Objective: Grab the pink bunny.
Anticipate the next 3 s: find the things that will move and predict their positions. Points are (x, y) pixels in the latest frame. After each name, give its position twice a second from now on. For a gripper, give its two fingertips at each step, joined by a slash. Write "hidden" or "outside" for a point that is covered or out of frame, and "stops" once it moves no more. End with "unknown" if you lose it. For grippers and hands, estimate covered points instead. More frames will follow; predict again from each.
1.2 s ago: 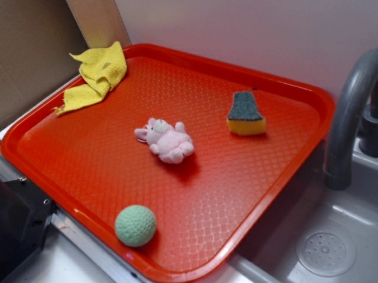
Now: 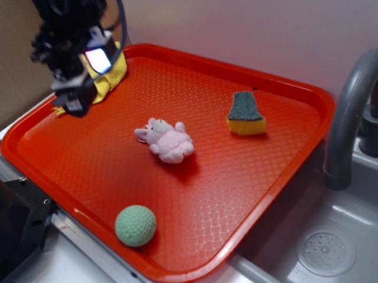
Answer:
pink plush bunny: (167, 141) (167, 141) (167, 141) (168, 142) (174, 144) hidden hidden
black robot gripper: (81, 113)/(110, 70) (114, 131)/(142, 86) (135, 146)/(163, 100) (142, 158)/(168, 114) (157, 169)/(178, 129) outside outside

